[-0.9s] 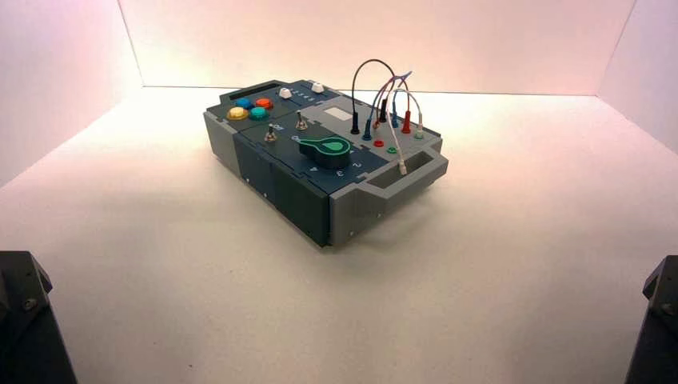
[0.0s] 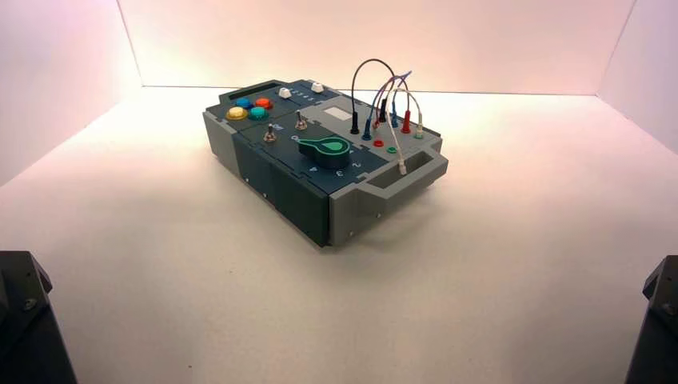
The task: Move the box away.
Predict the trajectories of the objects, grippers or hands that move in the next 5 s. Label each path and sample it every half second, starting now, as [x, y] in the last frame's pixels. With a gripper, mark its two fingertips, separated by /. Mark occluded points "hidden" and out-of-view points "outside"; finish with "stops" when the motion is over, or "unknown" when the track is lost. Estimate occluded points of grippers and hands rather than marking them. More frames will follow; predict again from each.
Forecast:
grey and blue control box: [323, 156] [323, 156] [323, 156] [323, 156] [323, 156] [323, 156] [325, 155] [328, 153] [341, 148] [359, 142] [363, 138]
robot's left gripper: outside [142, 12]/[142, 12] [182, 66]/[182, 66] [198, 85]/[198, 85] [201, 91]/[201, 91] [205, 93]/[205, 93] [204, 96]/[204, 96] [213, 103]/[213, 103] [229, 107]/[229, 107] [247, 112]/[247, 112] [249, 117]/[249, 117]
robot's right gripper: outside [546, 35]/[546, 35] [464, 92]/[464, 92] [398, 136]/[398, 135] [378, 179]/[378, 179] [372, 200]/[372, 200] [366, 217]/[366, 217] [378, 211]/[378, 211] [405, 206]/[405, 206] [433, 186]/[434, 186] [451, 182]/[451, 182]

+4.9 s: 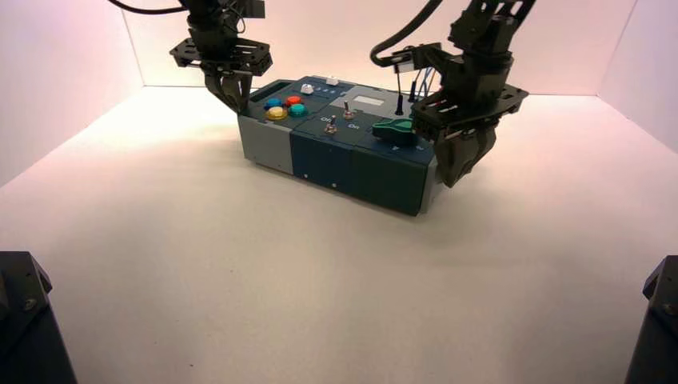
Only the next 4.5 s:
grey and blue control box: [362, 139] [366, 134] [368, 129] [368, 126] [367, 122] [364, 120] stops
robot's left gripper: [248, 116]/[249, 116] [256, 119]/[256, 119] [267, 121]/[267, 121] [270, 121]/[270, 121] [270, 121]/[271, 121] [267, 117]/[268, 117] [266, 114]/[267, 114] [277, 63]/[277, 63] [268, 37]/[268, 37] [260, 37]/[260, 37]
robot's right gripper: [448, 184]/[448, 184] [460, 173]/[461, 173] [472, 159]/[472, 159] [474, 150]/[474, 150] [467, 136]/[467, 136] [459, 129]/[459, 129] [458, 126]/[458, 126] [459, 83]/[459, 83] [477, 61]/[477, 61] [488, 54]/[488, 54]

